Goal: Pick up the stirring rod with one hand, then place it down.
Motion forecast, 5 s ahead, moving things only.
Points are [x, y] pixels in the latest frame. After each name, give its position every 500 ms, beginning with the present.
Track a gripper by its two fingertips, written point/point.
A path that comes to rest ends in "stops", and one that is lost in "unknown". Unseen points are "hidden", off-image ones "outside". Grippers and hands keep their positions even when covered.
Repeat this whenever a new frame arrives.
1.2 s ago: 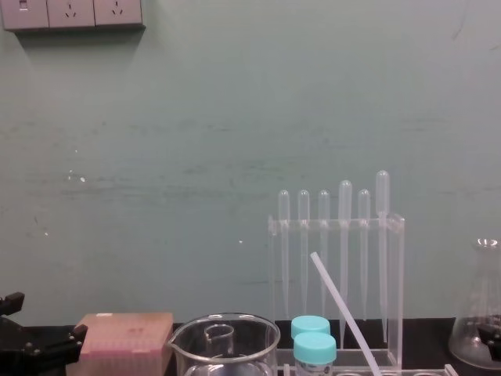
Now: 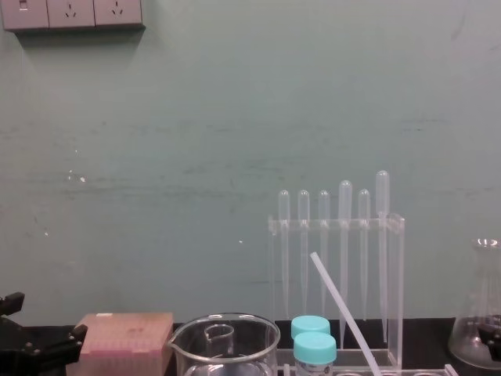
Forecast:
white stirring rod: [360, 342] [360, 342] [360, 342] [360, 342] [360, 342] [360, 342] [360, 342] [360, 341] [359, 308] [370, 239] [391, 160]
right black gripper: [481, 331]/[499, 302] [420, 278]/[454, 260] [345, 211]/[396, 208] [291, 258]/[343, 247] [284, 291]/[336, 276] [286, 288]/[335, 275] [297, 285]/[324, 277] [307, 283]/[316, 279] [317, 241]/[322, 238] [339, 163]/[344, 160] [369, 78]/[374, 76]

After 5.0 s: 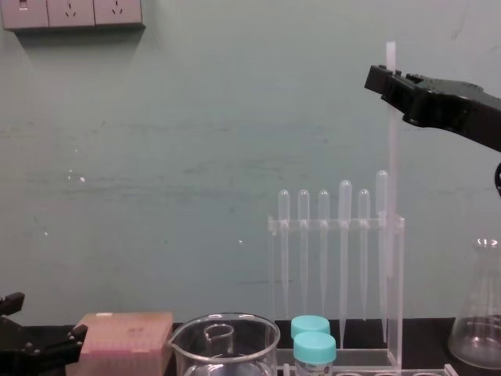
white stirring rod: [391, 160] [395, 166] [397, 172] [398, 179] [398, 183] [397, 186] [393, 206] [384, 252] [376, 292] [374, 316] [372, 330]
right black gripper: [369, 78]/[374, 76] [371, 85]/[377, 83] [373, 92]/[378, 89] [374, 99]/[380, 96] [373, 102]/[378, 100] [372, 104]/[377, 102] [367, 126]/[373, 123] [356, 173]/[362, 170] [346, 217]/[353, 213] [343, 242]/[349, 238] [339, 254]/[350, 249]

